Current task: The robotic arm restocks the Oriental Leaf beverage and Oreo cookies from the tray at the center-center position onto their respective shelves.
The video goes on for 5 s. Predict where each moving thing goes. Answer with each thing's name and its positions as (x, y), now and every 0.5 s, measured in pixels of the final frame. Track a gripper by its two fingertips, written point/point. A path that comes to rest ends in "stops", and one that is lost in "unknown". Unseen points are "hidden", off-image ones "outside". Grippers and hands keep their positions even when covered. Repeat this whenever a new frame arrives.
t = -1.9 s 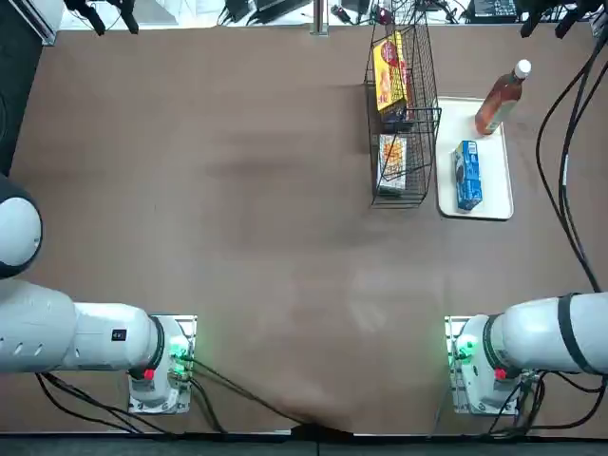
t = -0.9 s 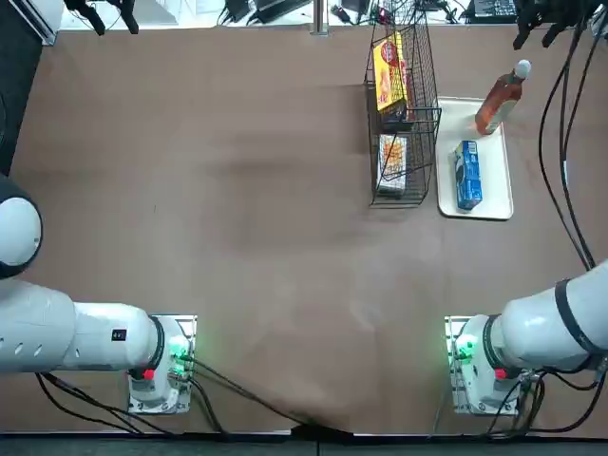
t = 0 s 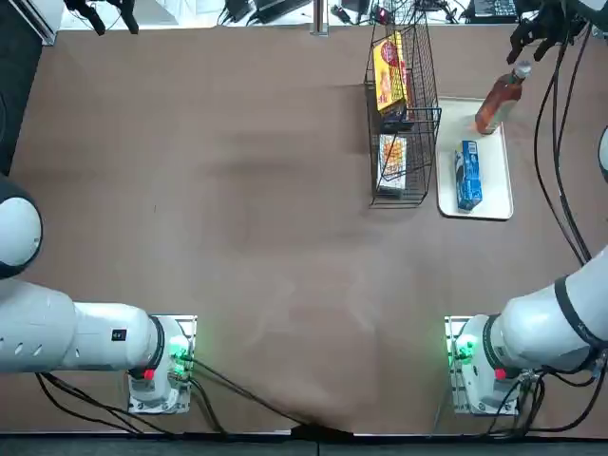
amber tea bottle with white cap: (501, 101) (501, 101) (501, 101) (501, 101) (501, 101) (501, 101) (501, 95) (502, 73) (501, 49) (499, 49) (483, 59)
right gripper: (509, 63)/(537, 60) (506, 69)/(533, 66) (504, 75)/(529, 73) (503, 78)/(527, 76) (503, 80)/(525, 79) (503, 82)/(523, 81) (504, 76)/(525, 75) (508, 50)/(529, 52) (515, 18)/(536, 26) (523, 11)/(542, 24) (510, 23)/(526, 38)

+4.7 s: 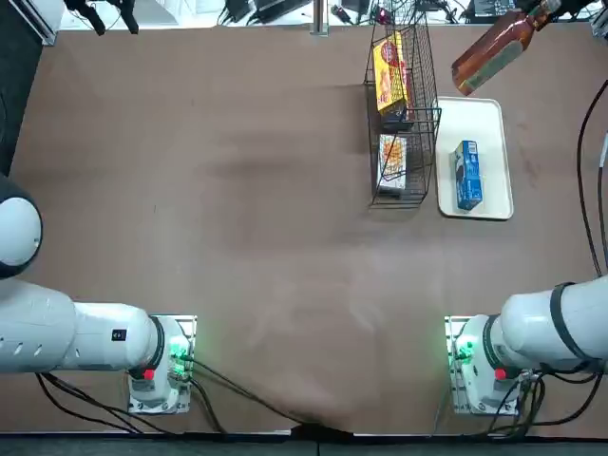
amber tea bottle with white cap: (498, 48) (477, 64) (460, 79) (444, 92) (433, 100) (424, 106) (419, 108) (415, 109) (411, 111) stops
right gripper: (526, 9)/(544, 24) (504, 29)/(519, 45) (486, 47)/(501, 64) (470, 62)/(483, 80) (460, 69)/(472, 89) (452, 76)/(463, 95) (445, 78)/(457, 98) (438, 81)/(450, 100) (433, 83)/(444, 102) (430, 81)/(443, 103) (431, 73)/(447, 99)

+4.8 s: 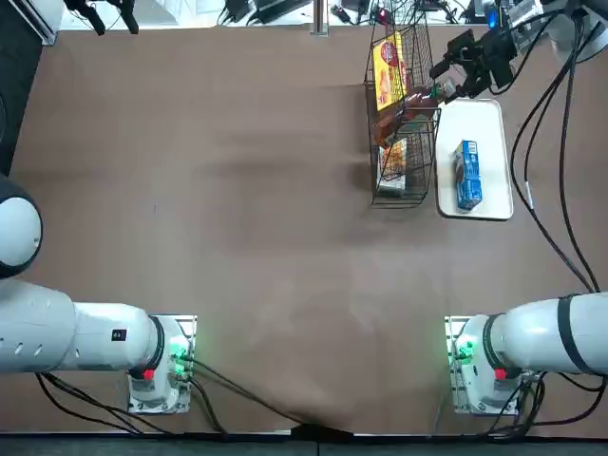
right gripper: (430, 75)/(447, 101) (437, 66)/(452, 92) (459, 48)/(474, 74) (483, 61)/(499, 85) (495, 102)/(518, 116) (485, 123)/(507, 131) (469, 132)/(492, 137) (459, 142)/(481, 146) (459, 152)/(482, 155) (458, 159)/(481, 162) (458, 165)/(480, 168)

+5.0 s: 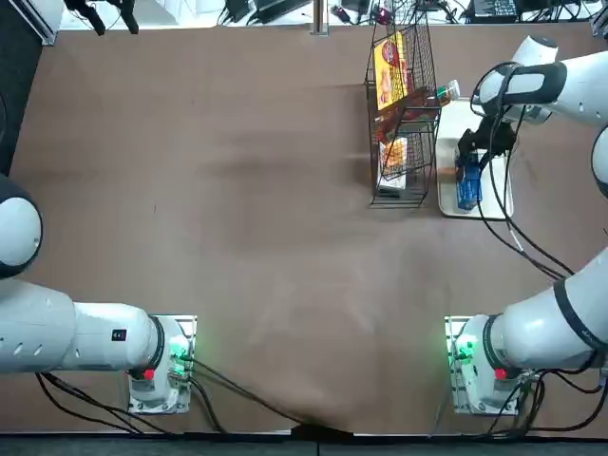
blue Oreo cookie box: (467, 175) (469, 174) (473, 166) (490, 126) (520, 72) (519, 30) (485, 12) (456, 17) (431, 30) (421, 38) (416, 43)
right gripper: (458, 165)/(480, 168) (459, 177)/(479, 176) (463, 168)/(483, 167) (479, 128)/(503, 126) (508, 72)/(536, 67) (516, 35)/(548, 32) outside (431, 9)/(465, 10) (418, 19)/(451, 19) (410, 24)/(441, 27) (409, 23)/(438, 32)

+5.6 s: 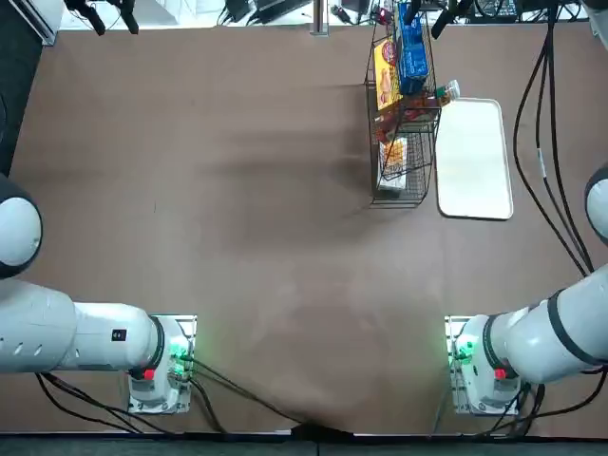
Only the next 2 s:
right gripper: (407, 23)/(434, 37) outside outside outside (519, 21)/(553, 21)

